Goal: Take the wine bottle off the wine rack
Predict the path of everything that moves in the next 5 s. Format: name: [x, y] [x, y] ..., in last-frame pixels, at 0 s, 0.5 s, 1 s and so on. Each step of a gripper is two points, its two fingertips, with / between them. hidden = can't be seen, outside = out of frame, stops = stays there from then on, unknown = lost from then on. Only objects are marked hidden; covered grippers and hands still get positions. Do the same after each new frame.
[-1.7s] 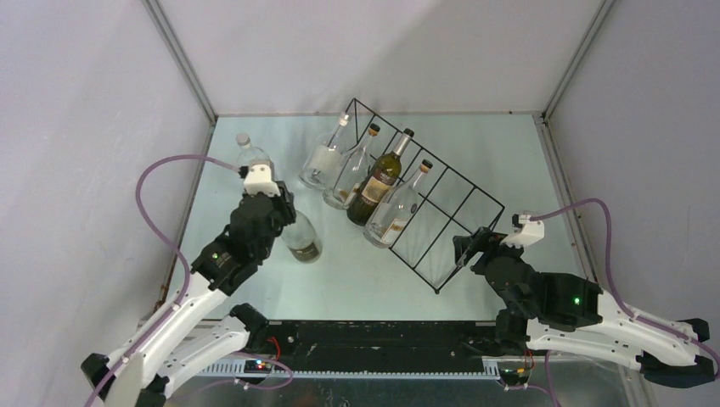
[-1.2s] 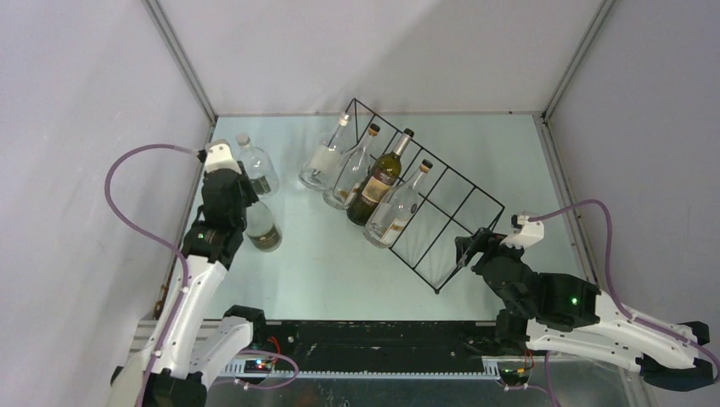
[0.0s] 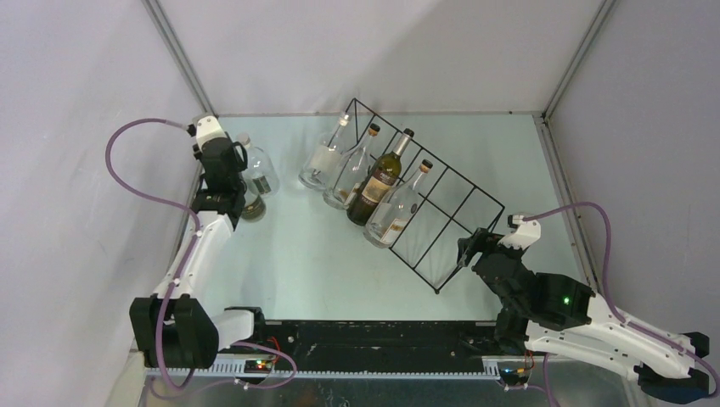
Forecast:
clear bottle with black cap: [395, 210] [395, 210] [395, 210] [395, 210] [395, 210] [395, 210] [395, 210] [395, 210] [394, 210] [393, 211] [375, 217]
robot's left gripper: [216, 157]/[227, 152] [195, 151]/[227, 132] [177, 163]/[209, 138] [224, 191]/[260, 177] [248, 223]/[284, 220] [256, 230]/[291, 234] [249, 230]/[283, 234] stops
robot's right gripper: [461, 239]/[489, 244] [459, 240]/[487, 244] [459, 241]/[486, 245] [447, 245]/[473, 247] [422, 223]/[449, 225] [410, 186]/[433, 193] [406, 176]/[427, 184] [408, 172]/[428, 180] [409, 167]/[422, 172] [408, 168]/[417, 171] [386, 183]/[397, 182]

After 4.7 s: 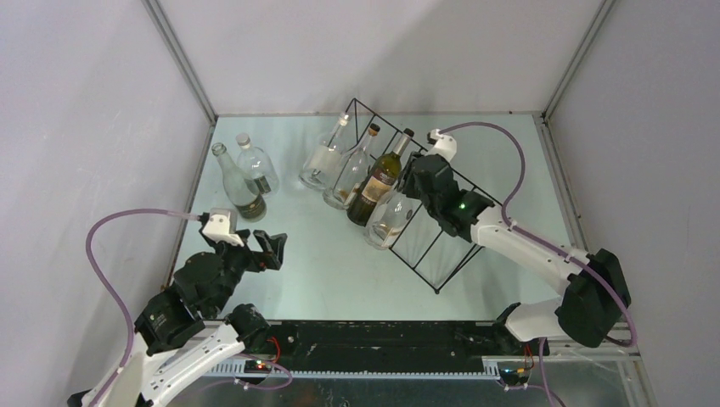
clear bottle with black cap: [391, 212] [360, 222] [328, 232] [296, 241] [296, 244] stops
robot's left gripper: [250, 230]/[285, 234] [243, 231]/[277, 232] [229, 235]/[263, 232] [204, 245]/[235, 233] [202, 247]/[233, 234] [202, 247]/[233, 234] [203, 246]/[234, 234] [232, 232]/[263, 233] [264, 218]/[298, 222] [266, 224]/[301, 224] [279, 214]/[302, 213]
robot's right gripper: [401, 174]/[411, 176] [369, 193]/[381, 190] [327, 217]/[337, 211] [280, 220]/[289, 213] [276, 223]/[285, 216] [260, 215]/[289, 198] [281, 194]/[315, 176] [347, 194]/[384, 185] [381, 207]/[416, 201] [380, 218]/[414, 207] [375, 223]/[409, 213]

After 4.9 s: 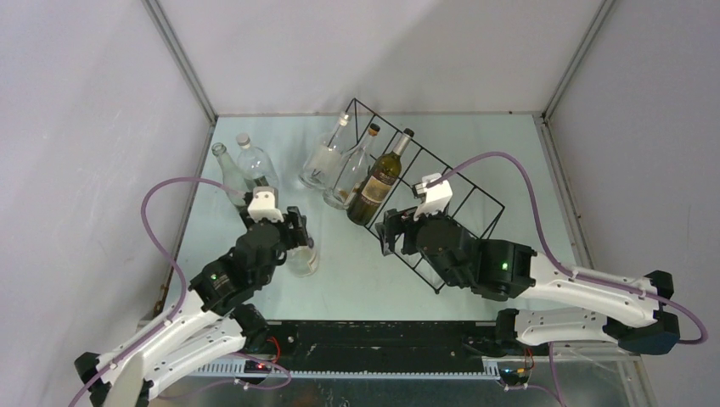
clear bottle with black cap: [297, 247] [297, 247] [282, 246] [240, 234] [221, 224] [217, 216] stops
robot's left gripper: [276, 217]/[304, 216] [282, 211]/[293, 210] [262, 209]/[273, 207] [209, 204]/[219, 198] [189, 193]/[198, 187] [189, 181]/[198, 175] [170, 173]/[196, 151] [147, 186]/[174, 155] [174, 204]/[207, 179] [214, 225]/[250, 212] [231, 231]/[267, 227]
robot's right gripper: [378, 223]/[412, 212] [368, 229]/[401, 219] [368, 233]/[402, 222] [387, 238]/[420, 229] [392, 239]/[424, 231] [394, 236]/[427, 228] [395, 238]/[427, 230] [401, 233]/[434, 226] [413, 214]/[443, 214] [399, 188]/[427, 193] [400, 149]/[424, 157]

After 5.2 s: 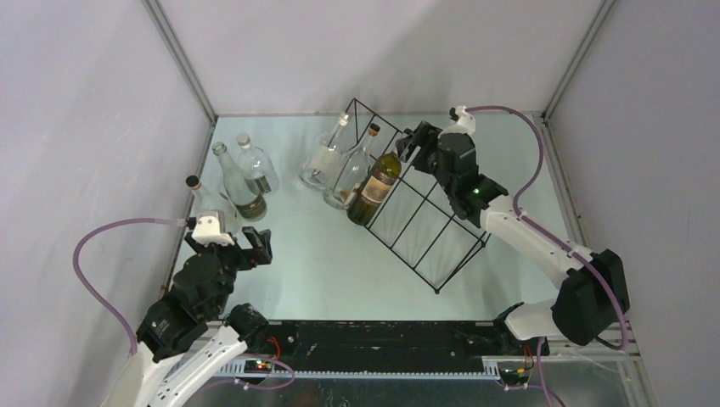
dark green wine bottle: [378, 182] [378, 182] [377, 183] [377, 184] [373, 182] [359, 194] [341, 225] [338, 250] [341, 255] stops
robot's right gripper: [399, 141]/[421, 149] [394, 136]/[412, 145] [394, 142]/[406, 148] [392, 142]/[400, 145] [378, 142]/[387, 141] [354, 157]/[364, 154] [323, 192]/[332, 186] [315, 224]/[323, 217] [319, 226]/[328, 219] [319, 236]/[344, 219] [321, 229]/[353, 208]

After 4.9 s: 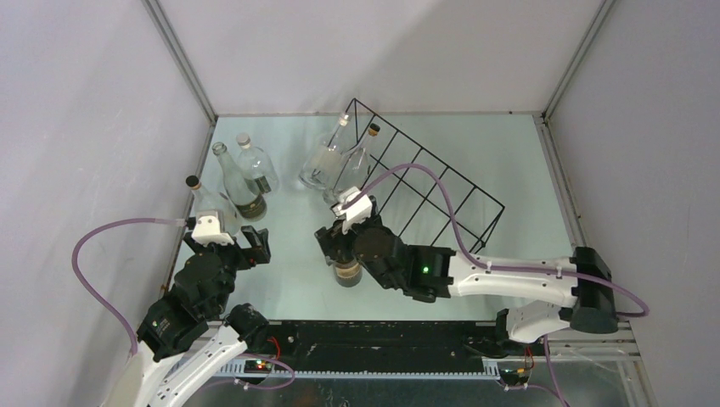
dark green wine bottle: [344, 256] [344, 256] [344, 256] [344, 256] [342, 255] [326, 254] [287, 237] [261, 224] [250, 216] stops
robot's left gripper: [229, 233]/[266, 229] [259, 217]/[294, 219] [315, 195]/[352, 207] [323, 197]/[359, 207] [332, 211]/[355, 218] [325, 212]/[335, 215] [268, 196]/[279, 195] [234, 184]/[244, 181] [222, 178]/[232, 175] [213, 173]/[223, 168] [212, 172]/[221, 168]
robot's right gripper: [319, 232]/[349, 212] [370, 198]/[404, 188] [416, 211]/[447, 211] [422, 223]/[451, 225] [421, 229]/[448, 231] [416, 234]/[443, 235] [414, 239]/[441, 240] stops

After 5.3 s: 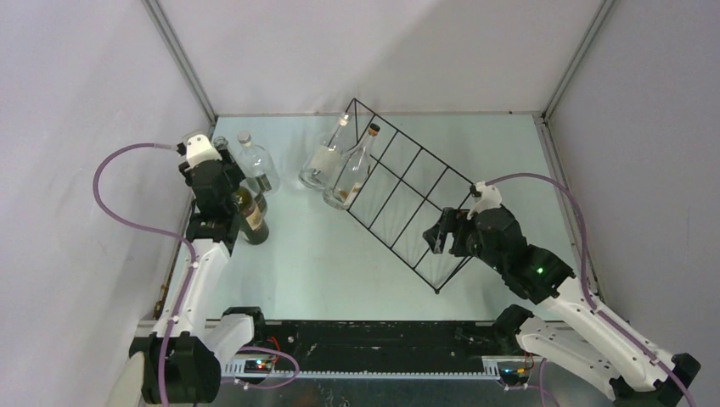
robot's left gripper: [206, 169]/[226, 159] [205, 170]/[234, 156] [200, 176]/[233, 159] [199, 174]/[232, 158] [195, 177]/[231, 163] [205, 192]/[241, 181] [219, 211]/[253, 202] [223, 224]/[257, 215] [221, 228]/[255, 218] stops
robot's right gripper: [425, 233]/[452, 232] [438, 231]/[464, 230] [439, 233]/[465, 232] [439, 234]/[465, 233] [440, 234]/[466, 233] [438, 229]/[465, 228] [437, 227]/[464, 227] [425, 216]/[450, 217] [385, 180]/[409, 182] [362, 146]/[385, 150] [360, 132]/[378, 138]

